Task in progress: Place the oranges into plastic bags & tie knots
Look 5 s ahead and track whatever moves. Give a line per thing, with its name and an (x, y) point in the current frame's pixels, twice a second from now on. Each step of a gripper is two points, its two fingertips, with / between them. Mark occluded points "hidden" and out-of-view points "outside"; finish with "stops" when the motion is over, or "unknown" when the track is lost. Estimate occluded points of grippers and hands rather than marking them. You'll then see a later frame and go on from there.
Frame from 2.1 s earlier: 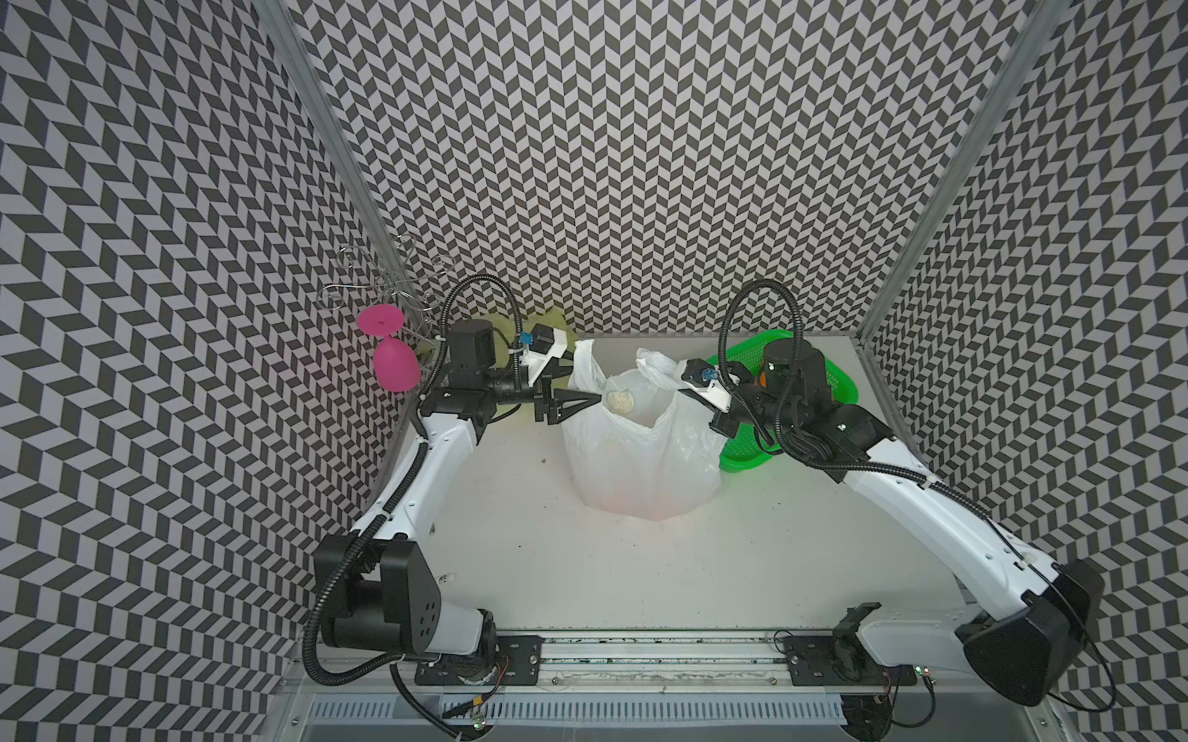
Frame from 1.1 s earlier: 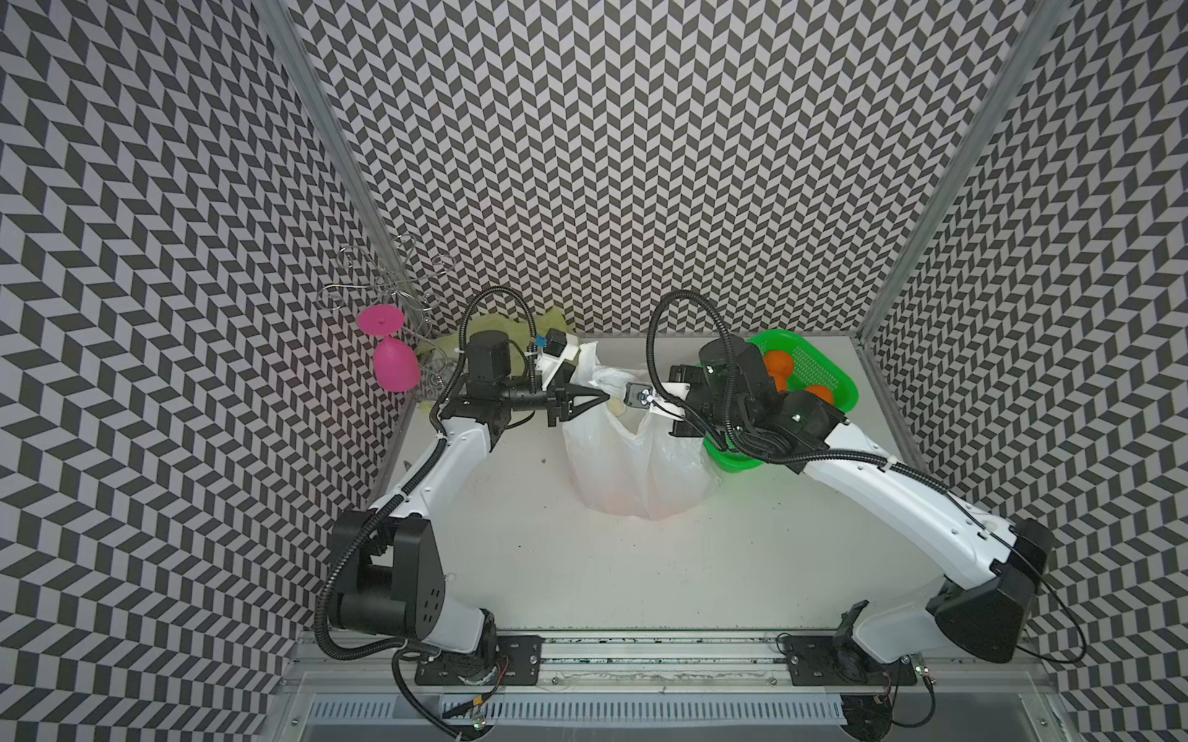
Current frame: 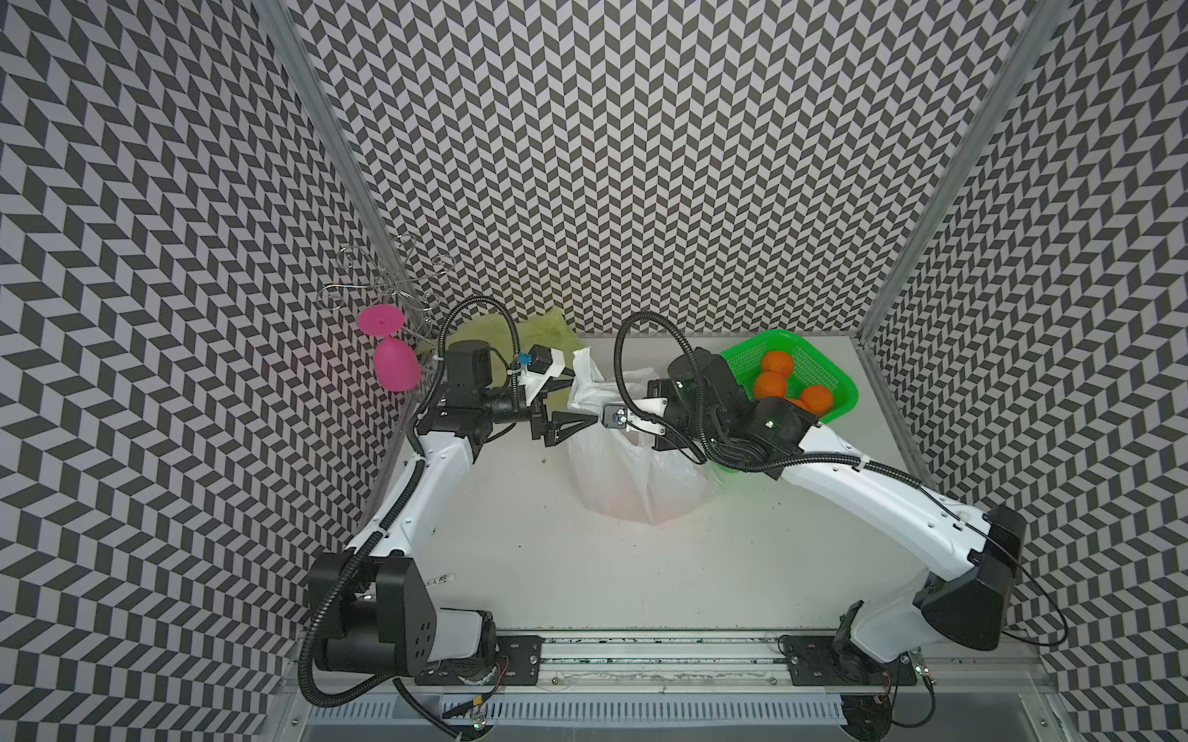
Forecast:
robot's left gripper: (588, 378)/(597, 417) (595, 374)/(603, 413) (601, 391)/(601, 391) (608, 397)/(608, 398) (610, 400)/(610, 401) (610, 403)/(611, 404) (612, 406)/(612, 407) (612, 404)/(613, 409) (612, 398)/(615, 410) (614, 401)/(614, 404) (617, 396)/(617, 397)
robot's right gripper: (634, 406)/(634, 405) (634, 405)/(635, 404) (637, 407)/(638, 399) (638, 421)/(651, 378) (648, 383)/(660, 363) (623, 379)/(638, 332) (593, 389)/(599, 354) (591, 371)/(591, 370) (595, 378)/(595, 377) (606, 375)/(606, 374) (629, 407)/(629, 405)

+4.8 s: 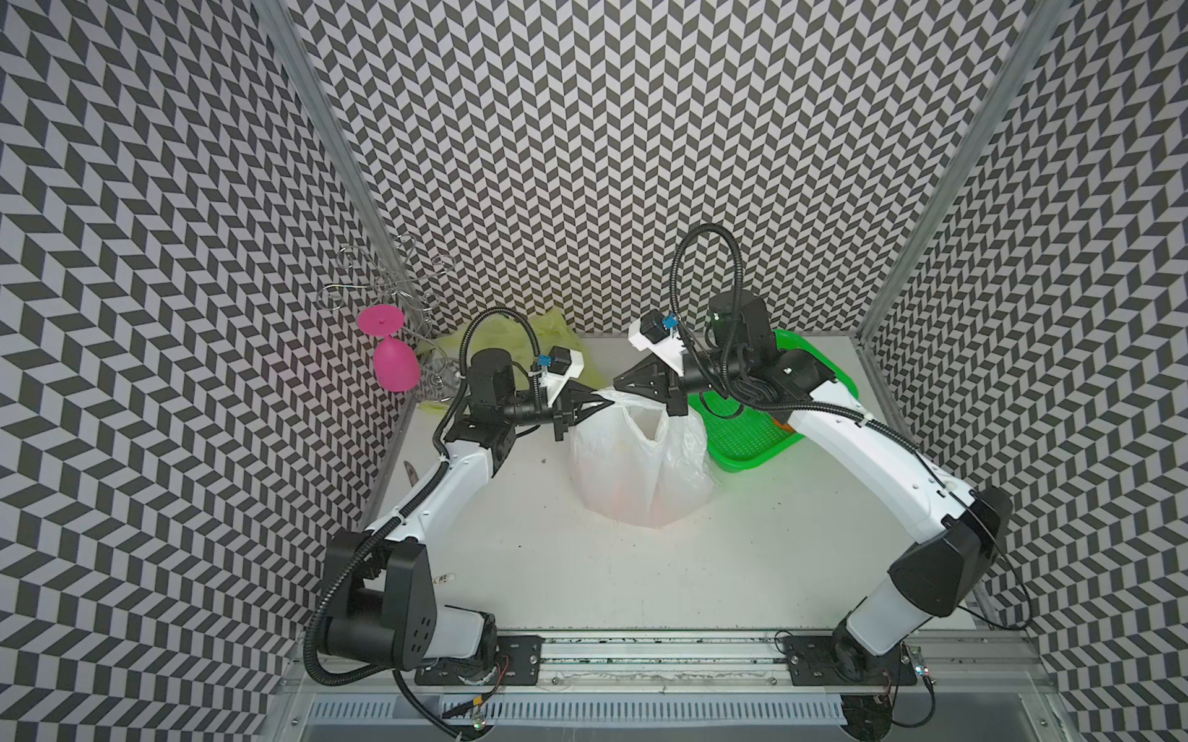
robot's left gripper: (614, 398)/(614, 399) (618, 397)/(618, 398) (618, 403)/(619, 404) (619, 401)/(620, 407) (623, 396)/(625, 412) (629, 384)/(635, 407) (631, 384)/(635, 399) (637, 398)/(637, 399) stops
robot's right gripper: (616, 384)/(616, 383) (630, 413)/(631, 412) (637, 407)/(637, 406) (645, 408)/(645, 407) (647, 407)/(647, 406) (647, 407)/(647, 406) (648, 406)/(649, 406) (655, 398)/(655, 397) (654, 397)/(654, 396) (653, 399)/(654, 398) (661, 411)/(667, 388)

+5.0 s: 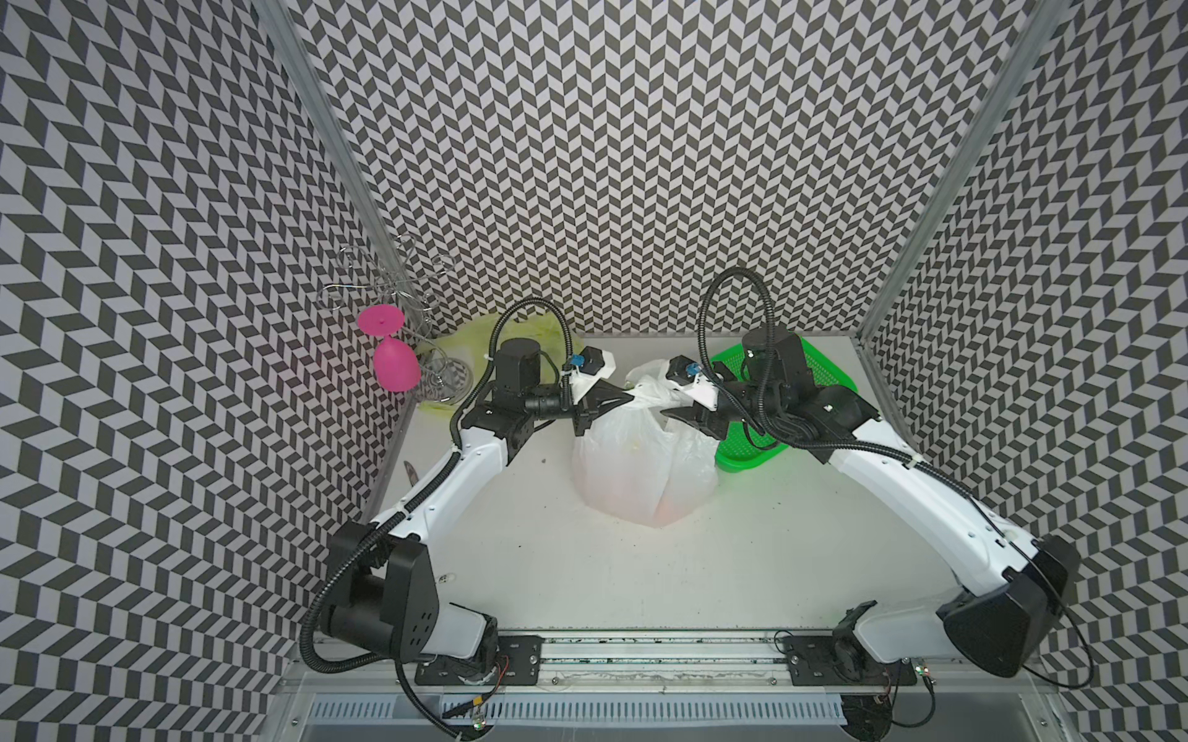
robot's right gripper: (662, 411)/(668, 388) (664, 382)/(671, 347) (659, 402)/(660, 364) (655, 403)/(654, 380) (653, 406)/(651, 373) (660, 408)/(656, 371) (664, 405)/(661, 378) (661, 412)/(659, 396) (658, 405)/(658, 402) (656, 400)/(657, 395) (647, 388)/(650, 381)

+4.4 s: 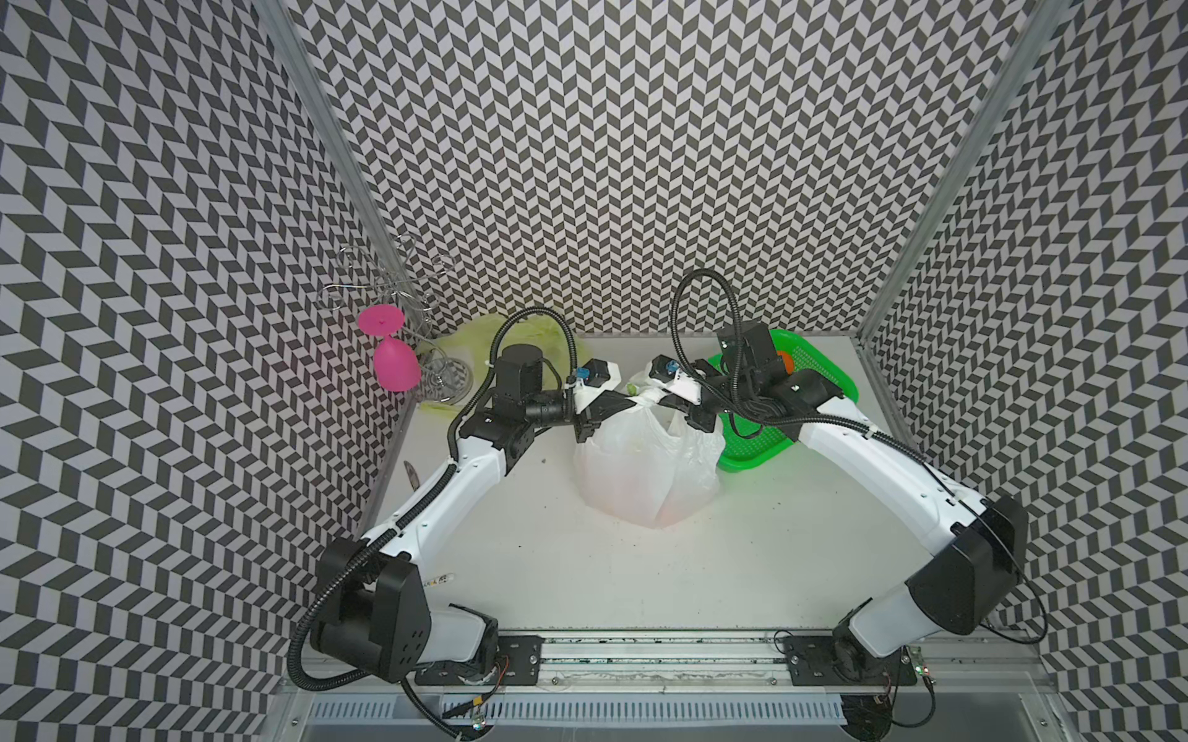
robot's left gripper: (635, 400)/(635, 401) (635, 403)/(636, 404) (636, 395)/(636, 396) (627, 389)/(634, 407) (609, 396)/(619, 424) (648, 421)/(655, 449) (648, 427)/(656, 460) (616, 424)/(625, 460) (619, 408)/(628, 438) (645, 425)/(650, 455) (609, 401)/(618, 440)
robot's right gripper: (657, 401)/(658, 397) (647, 390)/(651, 383) (645, 378)/(646, 377) (645, 384)/(645, 383) (645, 383)/(646, 382) (632, 383)/(632, 382) (618, 399)/(618, 398) (620, 406)/(620, 405) (634, 389)/(634, 388) stops

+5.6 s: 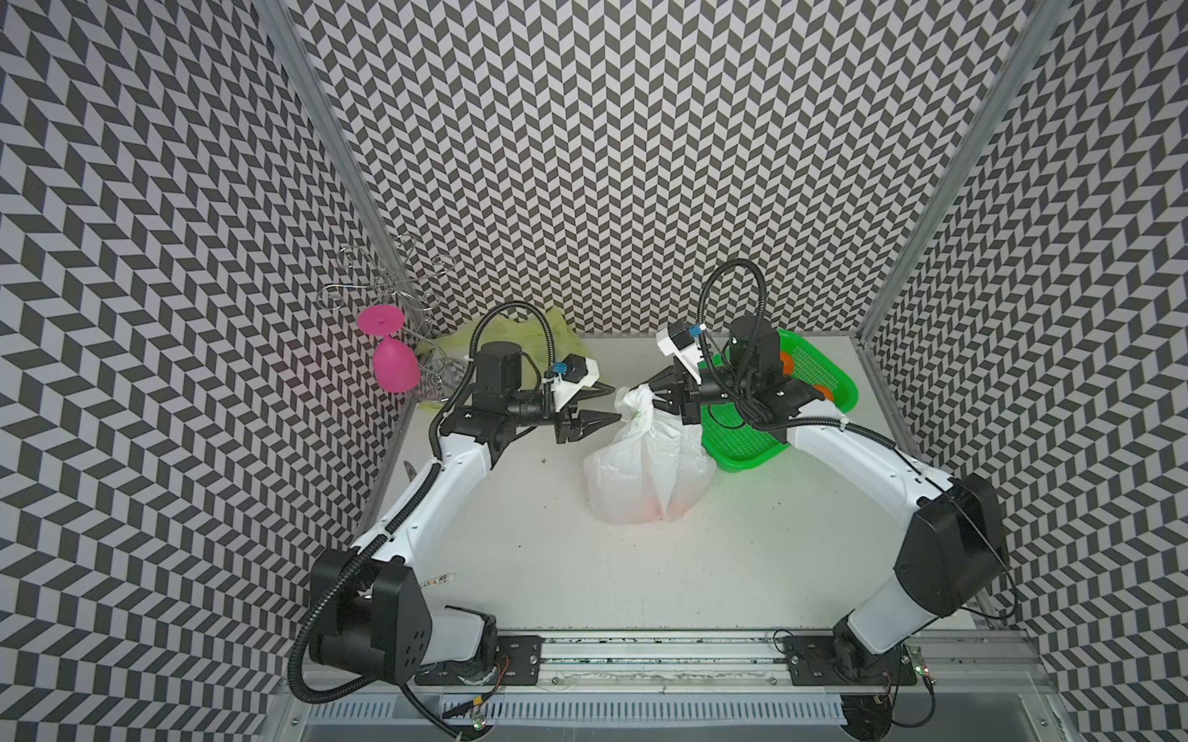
robot's left gripper: (614, 391)/(620, 416) (626, 394)/(629, 406) (625, 400)/(626, 401) (616, 398)/(616, 399) (616, 398)/(616, 399) (616, 399)/(616, 400) (615, 400)/(615, 401) (608, 393)/(608, 393) (596, 391)/(597, 391) (578, 392)/(578, 392) (580, 394)/(581, 395)
robot's right gripper: (631, 395)/(631, 395) (630, 396)/(630, 395) (632, 395)/(632, 383) (660, 419)/(666, 381) (636, 459)/(640, 425) (627, 445)/(632, 421) (633, 427)/(633, 426) (658, 429)/(659, 428) (684, 457)/(684, 455) (697, 475)/(697, 474) (685, 480)/(690, 459)

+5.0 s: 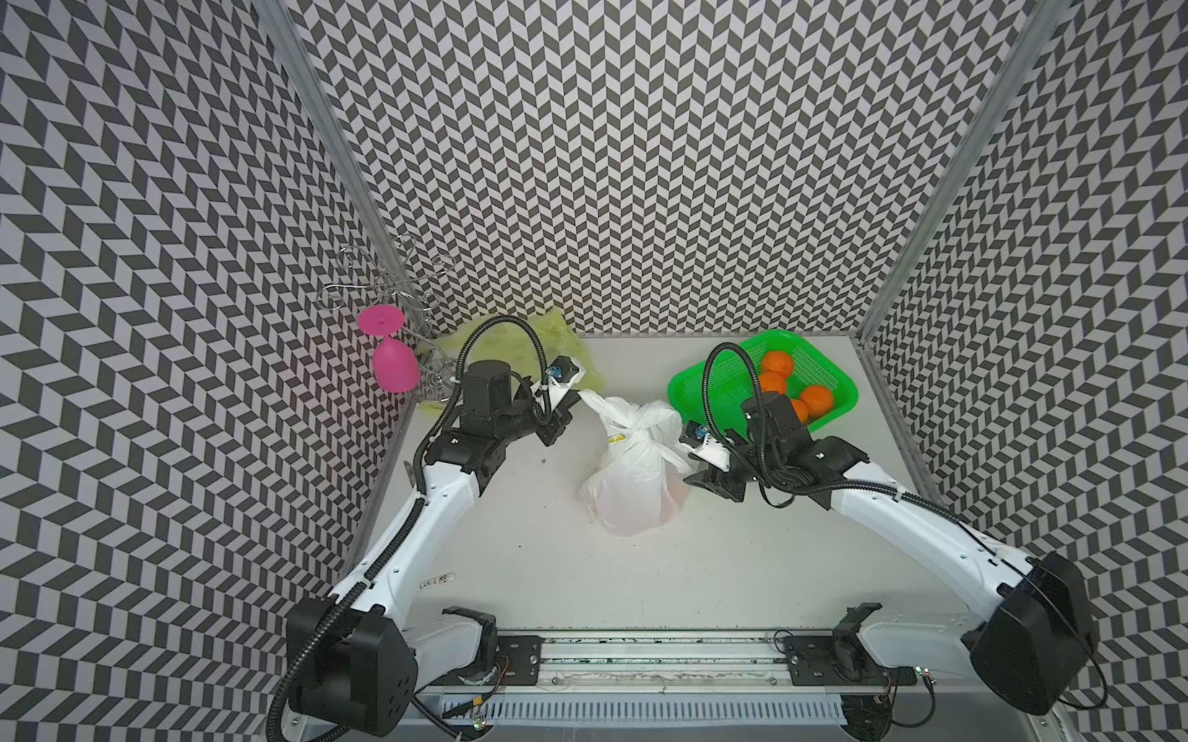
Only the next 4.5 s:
white plastic bag of oranges: (635, 469) (635, 469) (637, 477) (638, 476) (640, 475) (641, 476) (642, 478) (639, 477) (603, 456) (505, 438)
robot's left gripper: (580, 394)/(581, 395) (577, 392)/(577, 393) (562, 414)/(563, 414) (558, 393)/(575, 426) (598, 420)/(600, 429) (581, 427)/(583, 433) (629, 395)/(648, 444) (644, 439)/(658, 468) (593, 419)/(595, 421) (499, 401)/(501, 403)
robot's right gripper: (685, 480)/(690, 459) (677, 468)/(677, 467) (695, 484)/(695, 483) (697, 480)/(697, 479) (698, 479)/(698, 478) (700, 487)/(702, 480) (727, 445)/(751, 411) (737, 437)/(767, 412) stops

